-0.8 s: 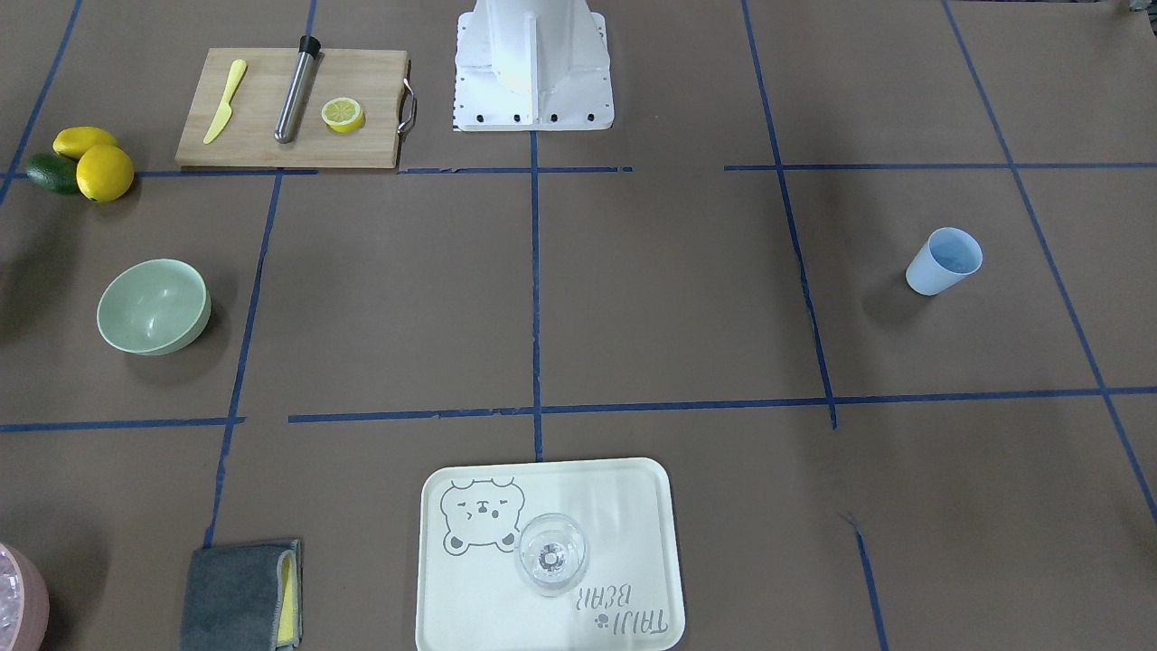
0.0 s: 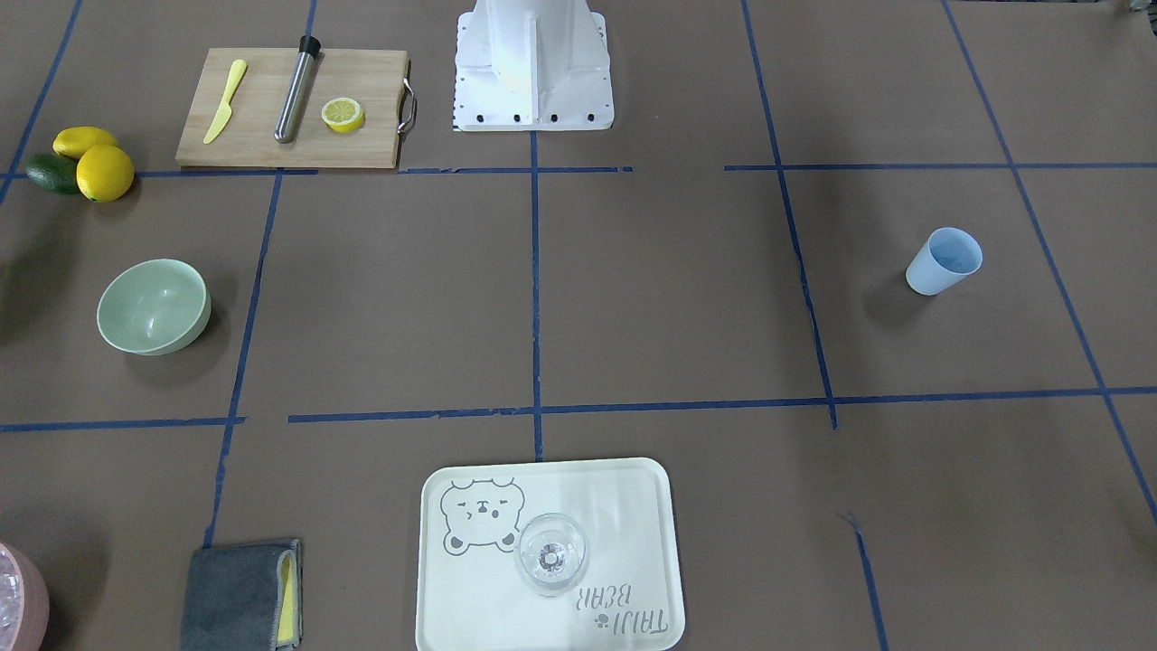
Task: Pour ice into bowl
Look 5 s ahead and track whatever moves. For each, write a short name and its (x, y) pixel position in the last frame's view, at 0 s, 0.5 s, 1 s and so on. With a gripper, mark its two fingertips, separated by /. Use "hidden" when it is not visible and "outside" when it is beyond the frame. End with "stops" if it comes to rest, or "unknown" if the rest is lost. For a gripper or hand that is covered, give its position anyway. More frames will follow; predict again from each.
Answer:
green bowl: (154, 307) (154, 307) (154, 307) (154, 307) (154, 307) (154, 307) (155, 305) (157, 298) (257, 280) (394, 257) (513, 240)
robot's right gripper: outside outside outside (94, 286)/(29, 293) (130, 291)/(69, 298) (150, 295)/(93, 302) (147, 301)/(96, 306) (128, 305)/(119, 306) (154, 291)/(150, 291) (308, 269)/(305, 269) (499, 239)/(496, 238)

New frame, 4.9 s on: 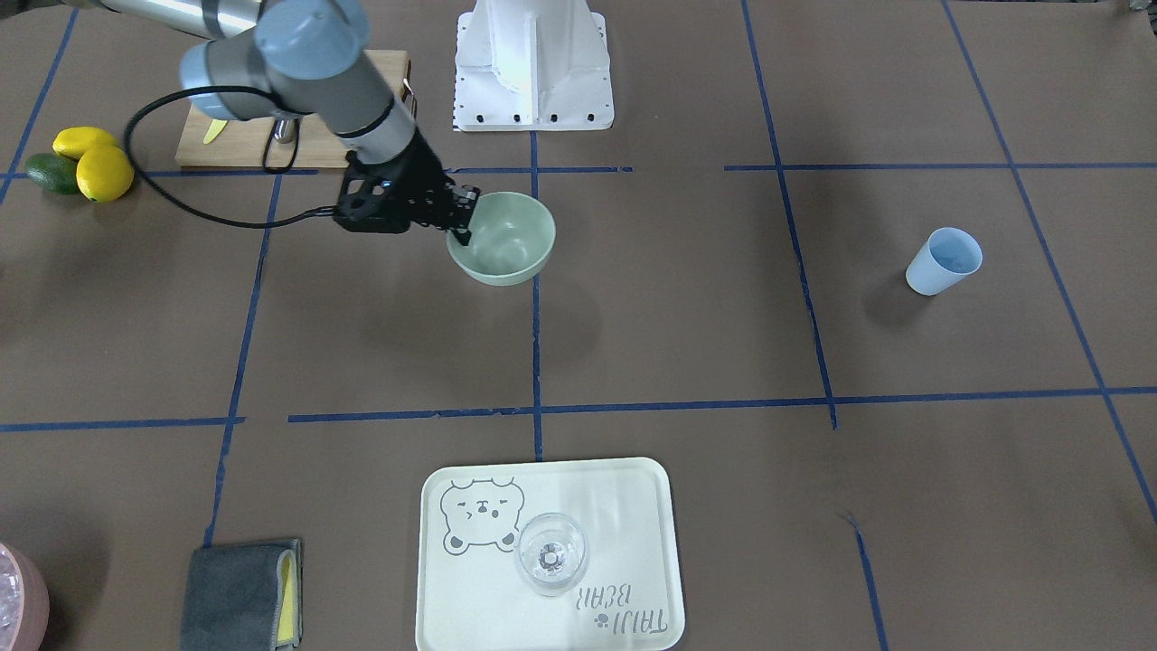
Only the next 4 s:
green bowl: (501, 239) (555, 245) (607, 252) (604, 257) stops
robot's left gripper: outside outside outside outside outside outside (1146, 270)/(1078, 251) (1039, 264)/(978, 253) (988, 230)/(934, 229)
robot's right gripper: (465, 241)/(462, 240) (559, 249)/(556, 248) (568, 247)/(565, 246) (567, 248)/(563, 247) (576, 249)/(555, 245) (595, 245)/(548, 237) (523, 242)/(467, 233) (416, 259)/(359, 251) (396, 264)/(340, 256)

